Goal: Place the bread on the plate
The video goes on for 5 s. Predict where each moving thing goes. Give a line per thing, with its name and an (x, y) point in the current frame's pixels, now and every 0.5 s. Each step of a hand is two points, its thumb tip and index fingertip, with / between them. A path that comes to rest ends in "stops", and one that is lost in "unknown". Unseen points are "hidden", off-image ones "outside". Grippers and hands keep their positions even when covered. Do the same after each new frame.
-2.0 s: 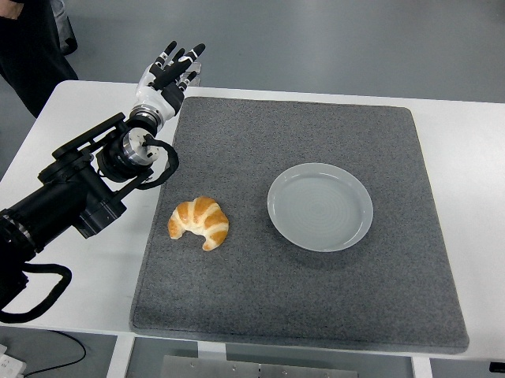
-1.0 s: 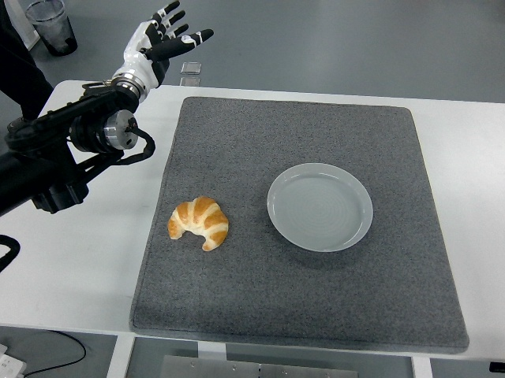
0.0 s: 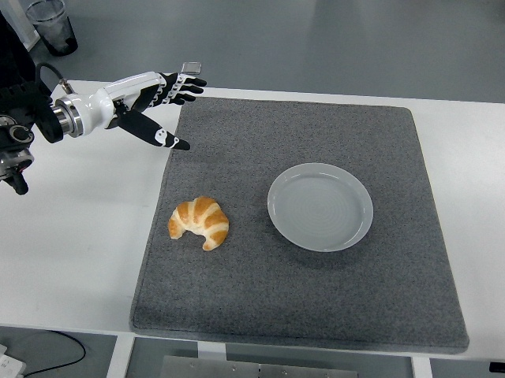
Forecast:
croissant: (199, 222) (199, 222) (199, 222) (199, 222) (199, 222) (199, 222) (199, 222) (203, 216) (206, 210) (220, 173) (249, 109)
black and white robot hand: (189, 147)/(206, 83) (185, 193)/(218, 133) (192, 225)/(234, 171) (185, 232)/(225, 177) (199, 240)/(237, 185) (203, 242)/(238, 189) (204, 241)/(239, 198) (209, 231)/(231, 211) (213, 225)/(234, 206) (227, 188)/(249, 167) (256, 127)/(282, 101)

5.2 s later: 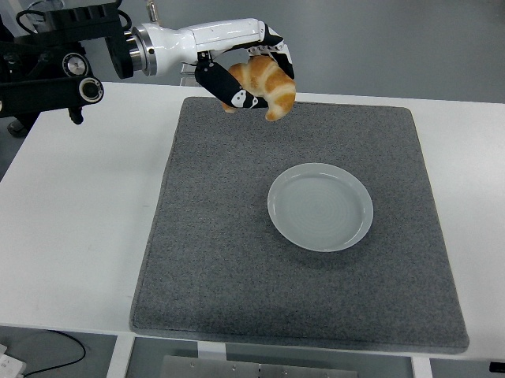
croissant: (260, 86) (312, 109) (340, 156) (326, 191) (315, 199) (316, 204) stops
black and white robot hand: (267, 105)/(294, 78) (318, 126)/(346, 104) (345, 171)/(372, 153) (330, 204)/(355, 189) (320, 212)/(344, 197) (320, 217)/(344, 203) (322, 221)/(346, 207) (321, 224)/(355, 198) (326, 217)/(372, 171) (335, 152)/(365, 84) (294, 67)/(281, 12)

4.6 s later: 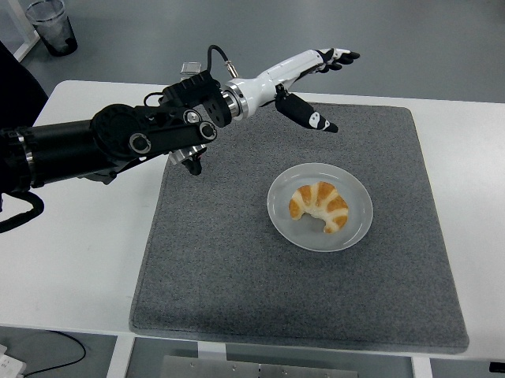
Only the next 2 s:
black and white robot hand: (337, 130)/(359, 55) (281, 49)/(259, 1) (226, 58)/(199, 36) (202, 51)/(175, 44) (205, 43)/(190, 33)

